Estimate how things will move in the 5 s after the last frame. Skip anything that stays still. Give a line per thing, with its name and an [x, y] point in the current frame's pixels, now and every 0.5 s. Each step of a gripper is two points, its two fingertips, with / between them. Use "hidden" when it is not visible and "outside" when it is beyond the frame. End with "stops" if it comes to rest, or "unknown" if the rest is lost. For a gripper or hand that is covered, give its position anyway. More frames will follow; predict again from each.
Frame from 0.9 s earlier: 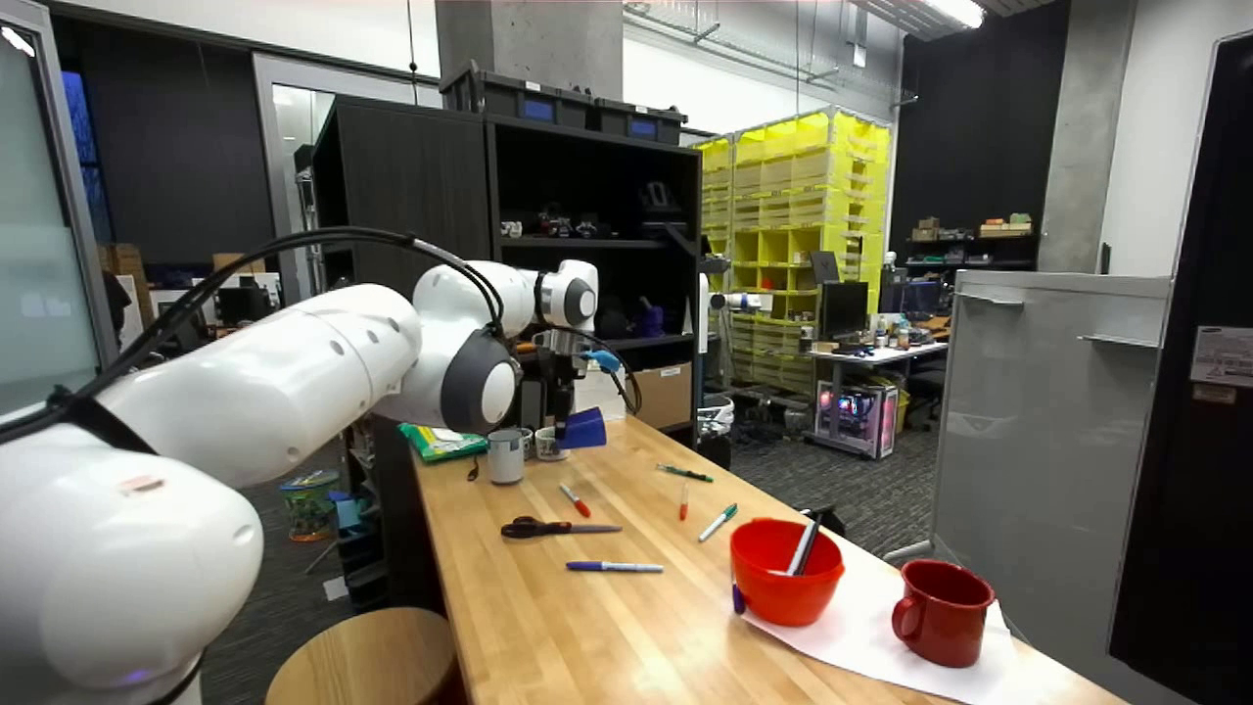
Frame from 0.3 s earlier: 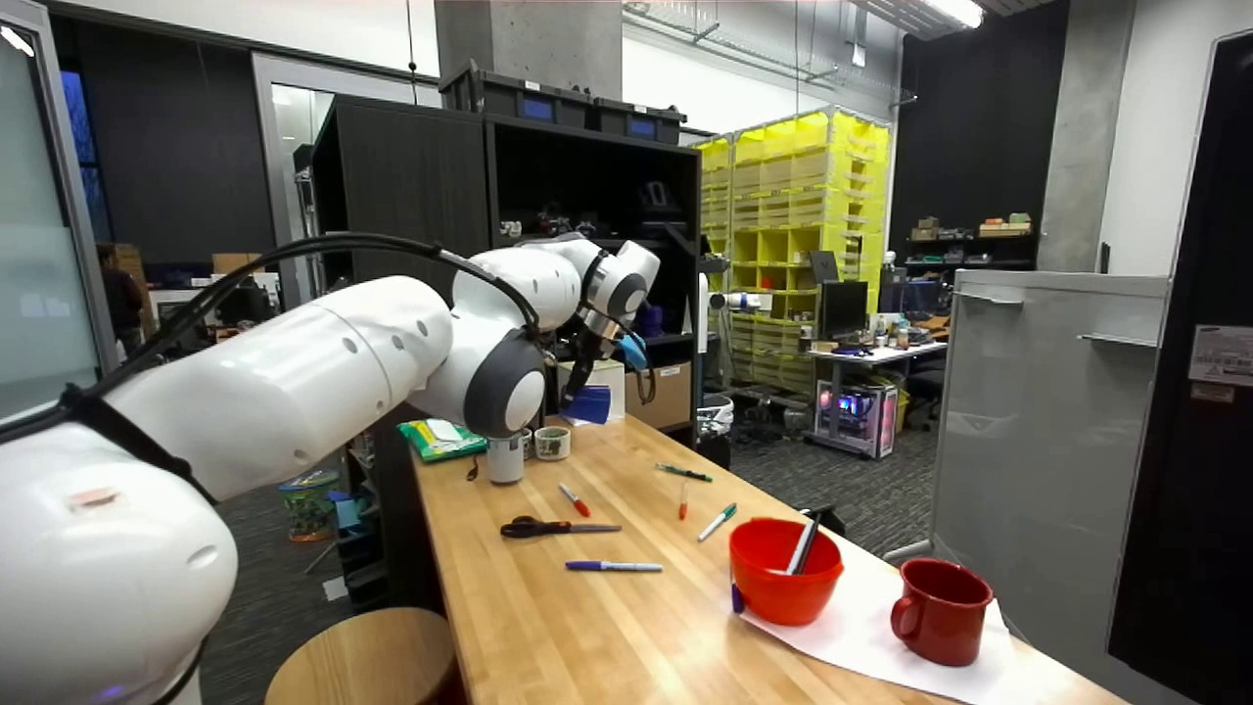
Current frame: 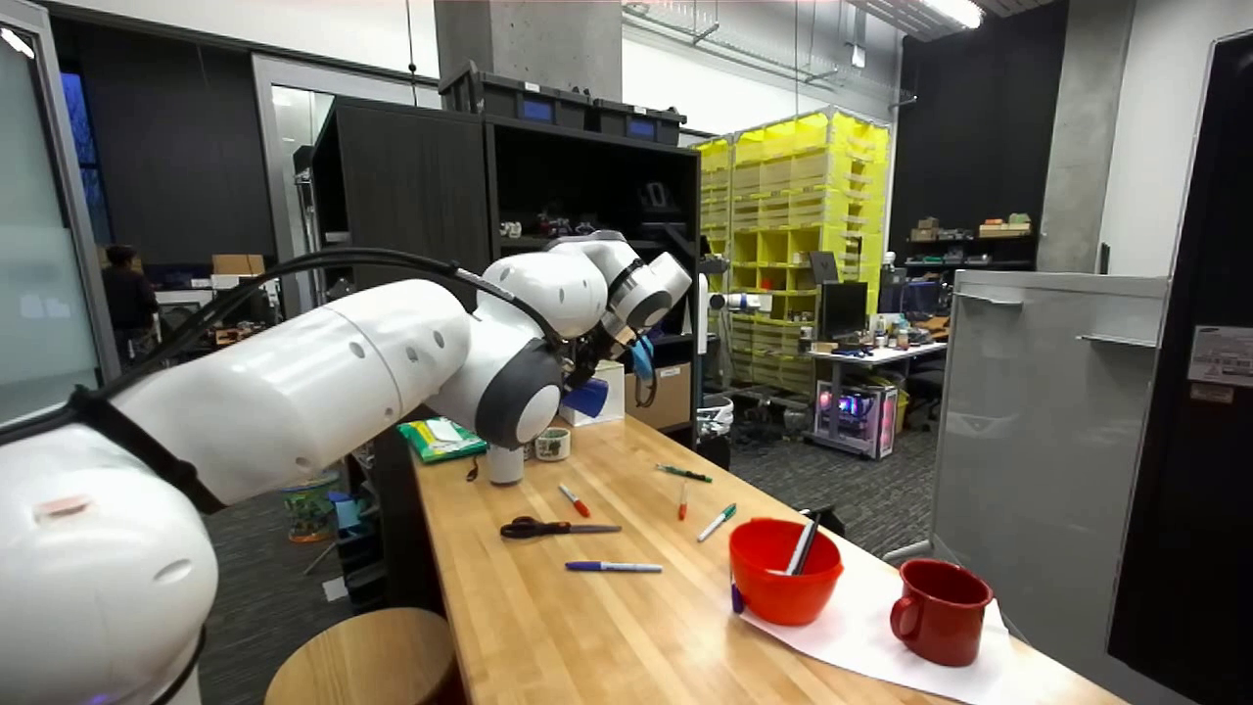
blue plastic cup: [583, 398] [579, 409] [575, 429] [571, 442] [568, 450] stops
gripper: [565, 378]/[559, 393] [559, 387]/[551, 403] [558, 405]/[549, 420] [556, 421]/[546, 435] stops

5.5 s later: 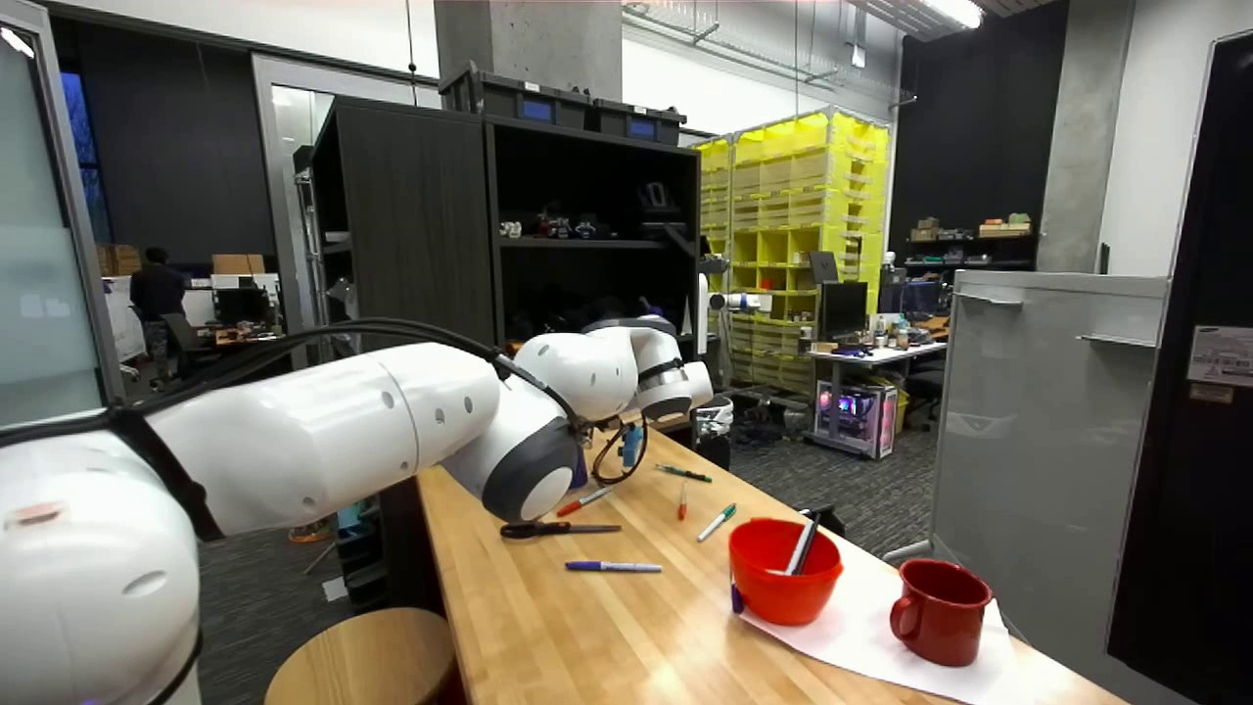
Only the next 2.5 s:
gripper: [550, 421]/[538, 438] [550, 417]/[539, 434] [552, 409]/[544, 428] [566, 399]/[562, 417] [588, 400]/[589, 414] [615, 393]/[621, 407]

